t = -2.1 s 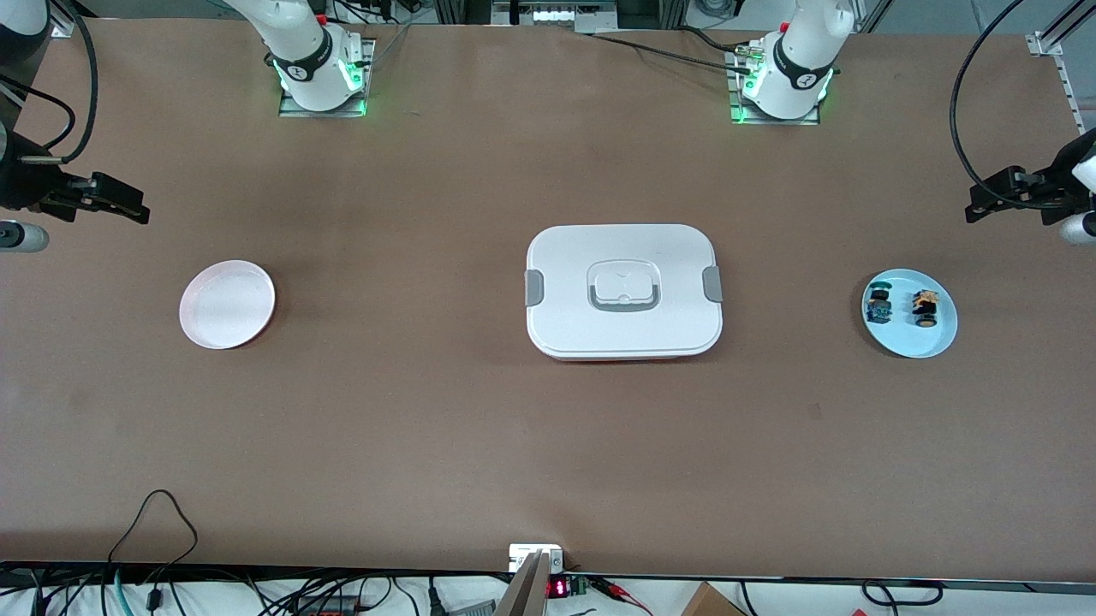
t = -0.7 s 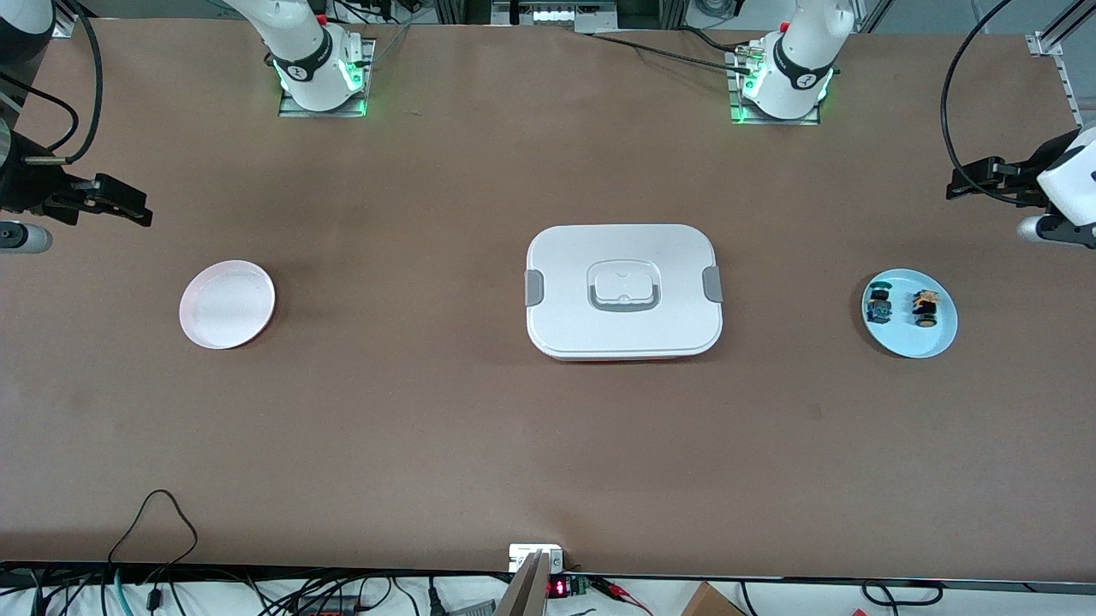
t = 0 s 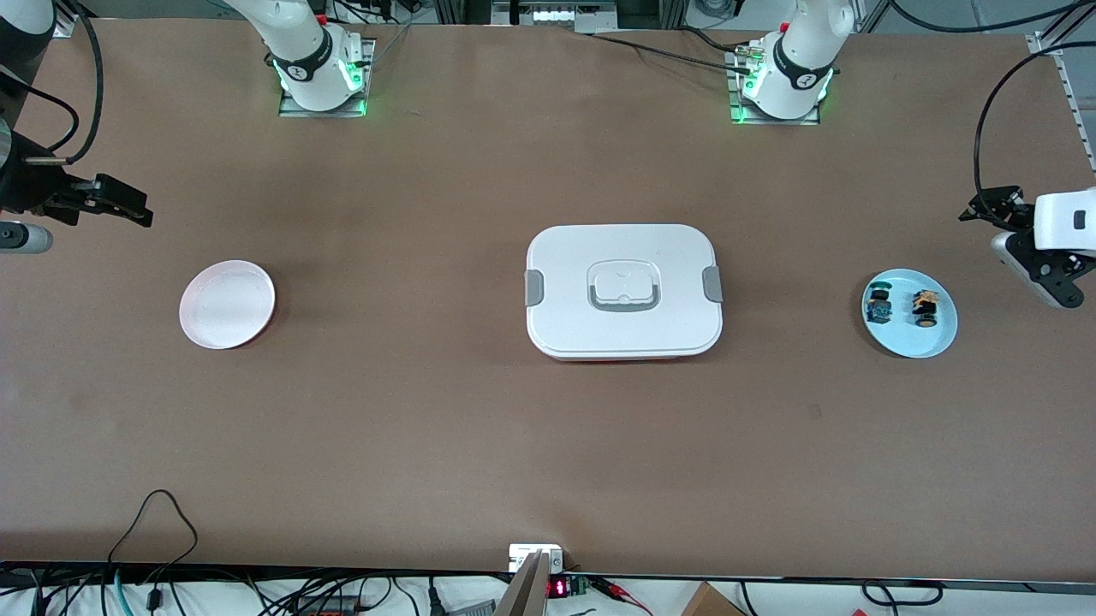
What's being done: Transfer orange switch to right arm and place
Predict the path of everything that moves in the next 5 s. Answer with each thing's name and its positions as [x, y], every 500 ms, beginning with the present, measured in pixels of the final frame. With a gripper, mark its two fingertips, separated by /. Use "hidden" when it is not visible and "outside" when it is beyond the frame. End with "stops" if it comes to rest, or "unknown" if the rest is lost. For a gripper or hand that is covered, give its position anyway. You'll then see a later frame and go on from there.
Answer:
orange and black switch: [925, 308] [925, 308] [925, 308] [925, 308] [925, 308] [925, 308] [925, 308] [927, 308] [935, 312] [959, 324] [923, 311]
robot's left gripper: [965, 219]/[1002, 259] [964, 239]/[984, 286] [956, 252]/[962, 299] [941, 273]/[938, 317] [942, 279]/[940, 322] [931, 286]/[930, 328] [927, 290]/[926, 330] [925, 297]/[924, 329] [931, 301]/[930, 332] [959, 308]/[960, 343] [920, 294]/[919, 331]

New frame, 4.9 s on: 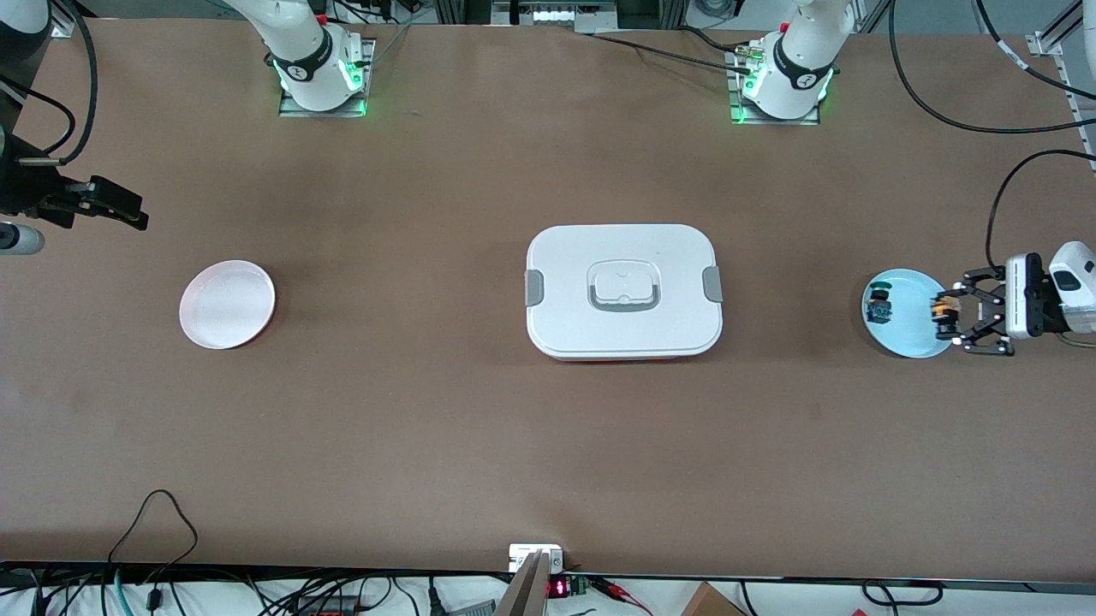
orange and black switch: [944, 317] [864, 294] [778, 297] [719, 286] [656, 262] [640, 226] [628, 197] stops
robot's left gripper: [941, 299]/[941, 336] [862, 273]/[855, 311] [777, 272]/[766, 312] [721, 262]/[709, 304] [652, 235]/[641, 281] [637, 181]/[628, 230] [625, 169]/[617, 221] stops
robot's right gripper: [75, 221]/[142, 224] [73, 221]/[141, 223] [77, 222]/[144, 224] [202, 215]/[248, 201] [324, 220]/[344, 200] [390, 226]/[384, 221] [475, 221]/[471, 218] [557, 208]/[555, 210] [601, 194]/[603, 196] [625, 195]/[630, 195] [630, 197]/[636, 197]

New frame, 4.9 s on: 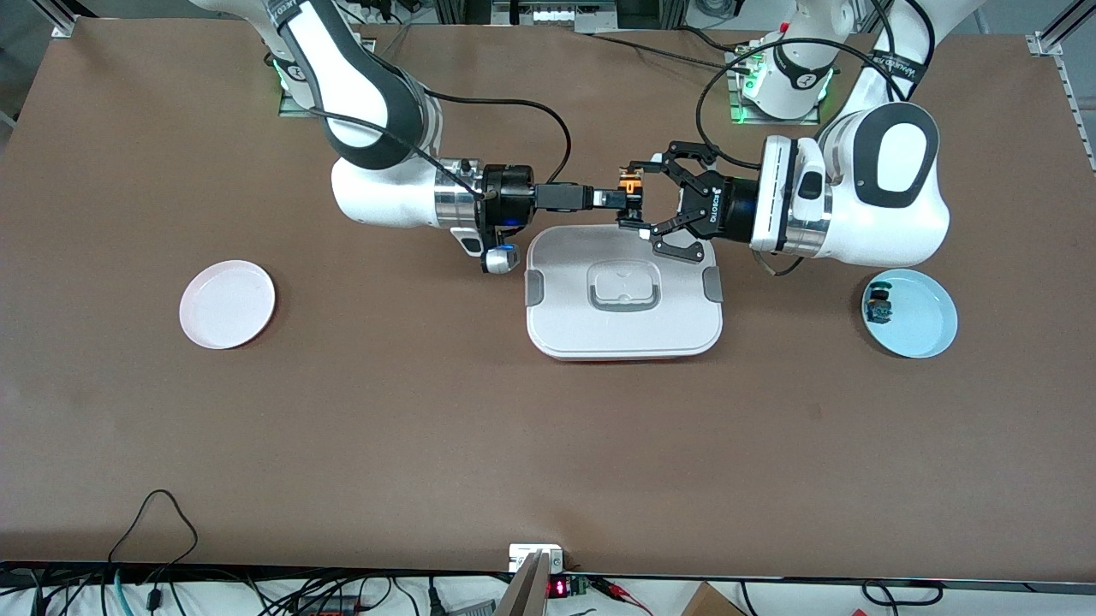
orange and black switch: [630, 197] [630, 197] [630, 197] [632, 198] [629, 200] [615, 212] [566, 232] [500, 245] [420, 241] [343, 239] [274, 243]
robot's left gripper: [627, 169]/[620, 221] [627, 169]/[620, 221] [628, 169]/[620, 221] [629, 170]/[622, 223] [647, 166]/[637, 235] [753, 189]/[740, 256] [904, 215]/[894, 277] [1007, 225]/[1012, 286] [1050, 226]/[1076, 288] [1017, 197]/[1063, 261] [918, 173]/[971, 229]
robot's right gripper: [626, 198]/[632, 198] [637, 195]/[641, 193] [644, 195]/[648, 191] [647, 198]/[650, 193] [644, 202]/[646, 197] [632, 215]/[633, 211] [593, 230]/[593, 226] [511, 248]/[512, 242] [426, 241]/[430, 233] [354, 242]/[362, 232] [272, 242]/[284, 228]

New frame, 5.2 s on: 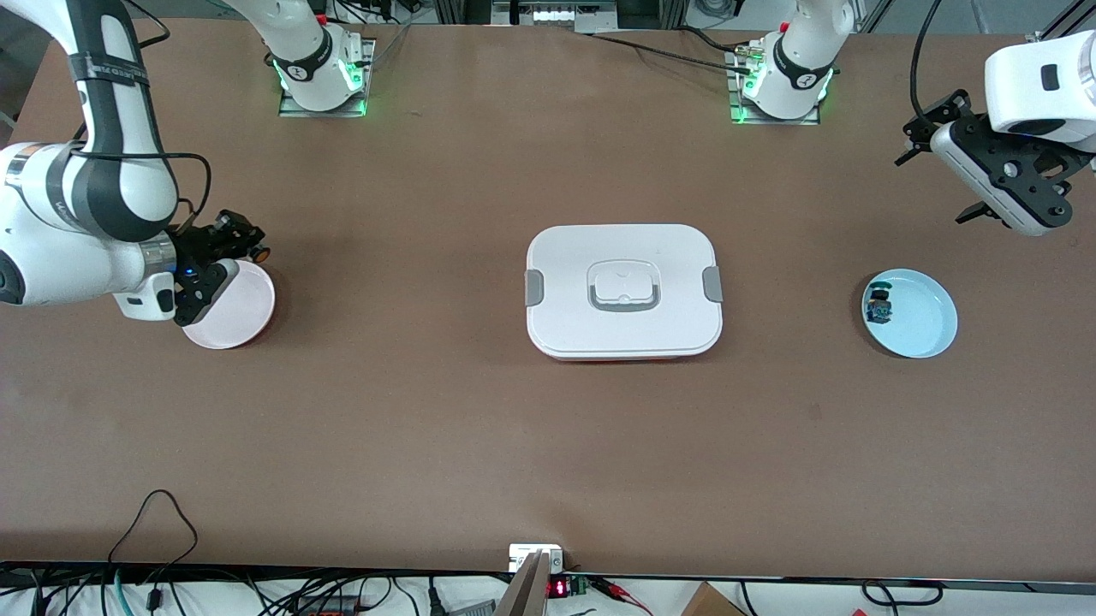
orange and black switch: [250, 245] [217, 272] [213, 285] [215, 294] [222, 294] stops
robot's left gripper: [903, 163]/[958, 215] [988, 231]/[1059, 275] [968, 246]/[1043, 272] [962, 243]/[1034, 251] [952, 241]/[1022, 241] [955, 241]/[1025, 240] [960, 240]/[1029, 238] [953, 238]/[1024, 240] [943, 237]/[1016, 241] stops
robot's right gripper: [248, 248]/[261, 232] [204, 281]/[215, 260] [209, 297]/[215, 277] [211, 305]/[217, 286] [220, 301]/[225, 282] [230, 302]/[235, 283] [224, 308]/[232, 275] [201, 310]/[219, 266] [181, 292]/[218, 256] [179, 264]/[225, 241] [165, 236]/[222, 225]

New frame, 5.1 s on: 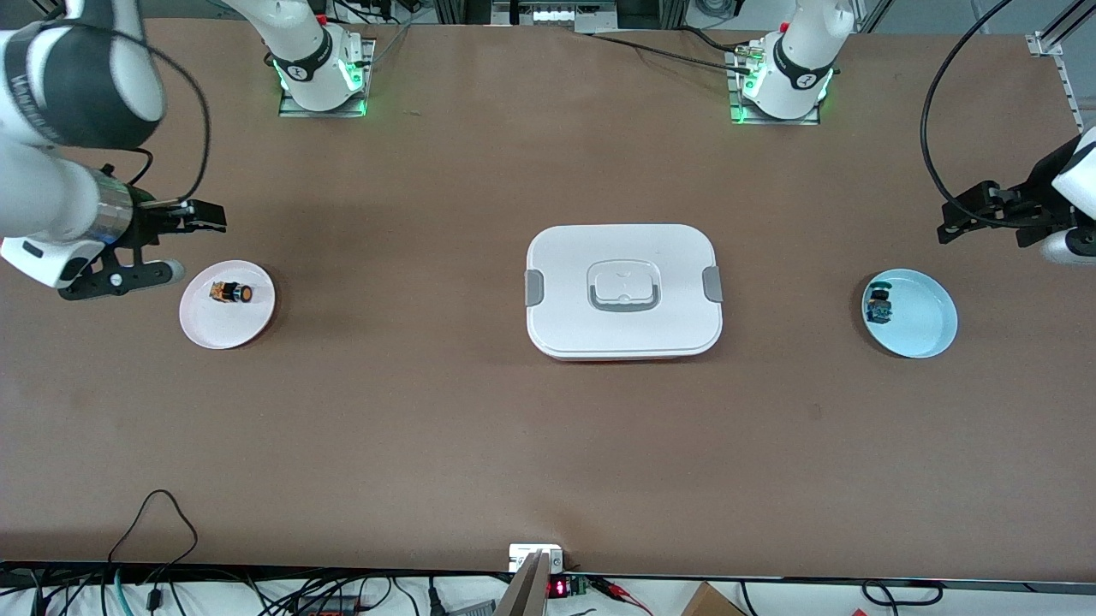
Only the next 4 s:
robot's right gripper: [156, 238]/[218, 227] [121, 254]/[190, 249] [65, 231]/[133, 233] [81, 237]/[145, 238] [94, 235]/[157, 236] [88, 226]/[154, 226] [86, 224]/[152, 223] [70, 214]/[138, 214] [72, 211]/[139, 214]

